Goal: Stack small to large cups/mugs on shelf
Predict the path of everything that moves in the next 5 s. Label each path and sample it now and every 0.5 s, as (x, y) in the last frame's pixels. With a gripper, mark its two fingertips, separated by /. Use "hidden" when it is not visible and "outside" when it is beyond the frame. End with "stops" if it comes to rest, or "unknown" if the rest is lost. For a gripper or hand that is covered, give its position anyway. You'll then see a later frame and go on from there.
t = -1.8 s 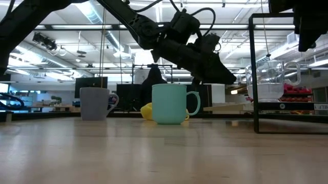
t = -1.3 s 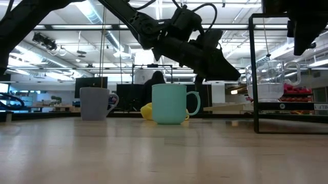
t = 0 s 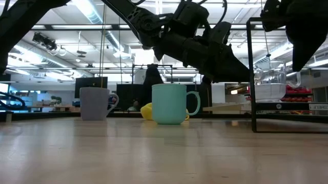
clear glass mug: (270, 81) (270, 81) (269, 81) (275, 80) (277, 80) (280, 79) stops
robot's left gripper: (252, 79)/(254, 75) (238, 83)/(240, 81) (243, 78)/(245, 75) (252, 74)/(254, 71) (248, 78)/(250, 76) (243, 67)/(245, 64) (205, 66)/(207, 65) (134, 61)/(135, 62) (114, 63)/(114, 63) (88, 72)/(89, 72) (75, 89)/(76, 89)
robot's right gripper: (296, 71)/(296, 71) (301, 69)/(301, 69) (297, 71)/(297, 71) (296, 70)/(296, 70) (304, 68)/(304, 68) (304, 56)/(304, 56) (294, 39)/(294, 40) (254, 9)/(255, 10) (226, 16)/(226, 17) (206, 19)/(206, 20) (187, 48)/(188, 52)

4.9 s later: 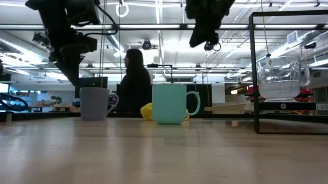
mint green mug: (172, 104) (172, 104) (172, 104) (172, 104) (172, 104) (172, 104) (173, 104) (174, 104) (189, 83) (211, 50) (239, 43)
robot's left gripper: (77, 86)/(77, 86) (81, 98)/(81, 98) (85, 97)/(86, 97) (86, 96)/(87, 96) (87, 96)/(87, 96) (87, 96)/(88, 96) (87, 96)/(88, 96) (87, 96)/(87, 96) (87, 96)/(87, 96) (89, 95)/(90, 95) (91, 95)/(91, 94)
robot's right gripper: (191, 43)/(191, 46) (176, 59)/(179, 62) (181, 77)/(183, 80) (176, 82)/(177, 84) (173, 87)/(174, 89) (173, 89)/(175, 91) (176, 91)/(178, 93) (177, 92)/(178, 93) (176, 82)/(177, 82) (213, 44)/(213, 45) (240, 36)/(240, 36)

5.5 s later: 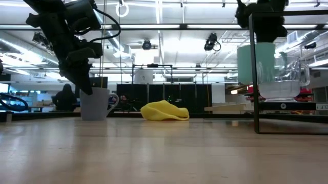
mint green mug: (256, 63) (254, 77) (254, 83) stops
lavender grey mug: (96, 104) (96, 104) (96, 104) (96, 104) (96, 104) (96, 104) (96, 104) (95, 104) (93, 103) (105, 89) (141, 55)
robot's left gripper: (91, 95)/(91, 94) (91, 94)/(91, 94) (91, 94)/(91, 94) (91, 95)/(92, 94) (91, 94)/(92, 94) (99, 74)/(99, 74) (89, 80)/(91, 79) (90, 94)/(90, 94) (92, 96)/(93, 96) (105, 81)/(105, 81) (141, 45)/(141, 45)
robot's right gripper: (259, 56)/(259, 56) (255, 72)/(255, 72) (256, 77)/(256, 77) (255, 77)/(257, 77) (255, 67)/(257, 68) (248, 58)/(250, 60) (248, 58)/(250, 60) (248, 58)/(249, 60) (247, 58)/(249, 60) (244, 38)/(246, 41) (254, 13)/(253, 17)

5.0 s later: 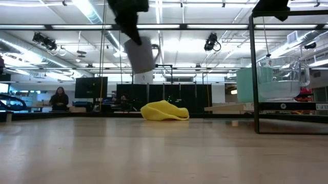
lavender grey mug: (141, 55) (169, 56) (191, 62) (192, 75) (188, 90) (187, 100) (189, 103) stops
robot's left gripper: (141, 45)/(141, 45) (168, 47)/(168, 46) (192, 50)/(192, 50) (195, 61)/(195, 60) (185, 80)/(185, 80) (186, 92)/(186, 92) (189, 93)/(189, 92) (190, 91)/(190, 90) (170, 66)/(171, 65) (148, 70)/(150, 69) (141, 84)/(143, 82)
robot's right gripper: (254, 13)/(253, 17) (264, 11)/(264, 15) (272, 1)/(270, 6) (275, 6)/(273, 11) (275, 6)/(273, 11) (275, 6)/(273, 11) (275, 6)/(273, 11) (275, 6)/(273, 11) (274, 6)/(272, 10) (270, 3)/(268, 7) outside

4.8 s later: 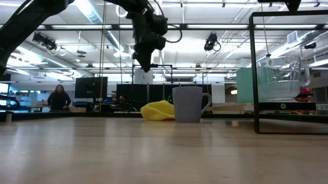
lavender grey mug: (189, 104) (189, 104) (189, 104) (189, 104) (189, 104) (189, 104) (190, 103) (190, 103) (190, 104) (194, 104) (199, 96)
robot's left gripper: (147, 73)/(148, 71) (130, 95)/(132, 94) (122, 85)/(123, 83) (124, 93)/(125, 92) (129, 92)/(131, 90) stops
robot's right gripper: outside/(259, 2) outside (207, 46)/(209, 48) (200, 75)/(202, 76) (192, 81)/(194, 82) (194, 85)/(196, 87) (190, 84)/(193, 86) (192, 87)/(194, 88) (193, 88)/(195, 89) (197, 94)/(199, 95) (197, 94)/(197, 94)

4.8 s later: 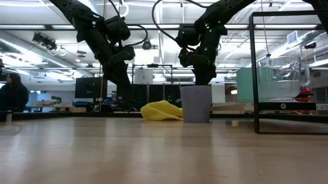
lavender grey mug: (196, 104) (203, 84) (209, 63) (226, 64) (240, 85) (240, 89) stops
robot's right gripper: (197, 94)/(198, 94) (190, 86)/(191, 86) (212, 56)/(212, 56) (228, 52)/(229, 52) (245, 75)/(245, 75) (247, 82)/(247, 82) (245, 82)/(245, 82) (245, 81)/(245, 82) (244, 81)/(246, 82) (244, 75)/(246, 76) (254, 38)/(256, 40)

